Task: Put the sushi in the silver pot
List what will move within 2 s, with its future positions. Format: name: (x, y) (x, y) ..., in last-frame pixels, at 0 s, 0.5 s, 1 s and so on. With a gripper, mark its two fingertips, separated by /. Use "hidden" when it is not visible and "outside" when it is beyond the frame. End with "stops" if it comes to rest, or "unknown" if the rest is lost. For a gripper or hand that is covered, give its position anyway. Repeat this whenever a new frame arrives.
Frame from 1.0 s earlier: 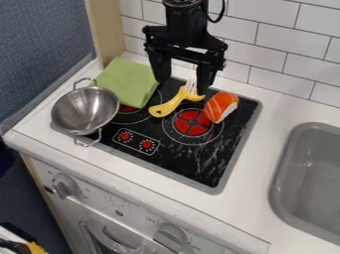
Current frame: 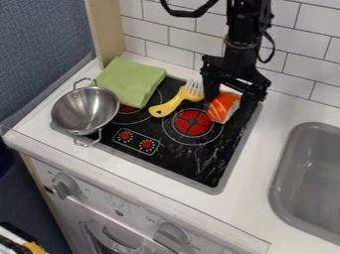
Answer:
orange and white salmon sushi: (224, 108) (227, 110) (224, 109) (176, 82) (83, 84)
black robot gripper: (210, 101)/(244, 112) (214, 107)/(239, 117) (211, 105)/(235, 116) (163, 77)/(187, 87) (68, 82)/(96, 87)

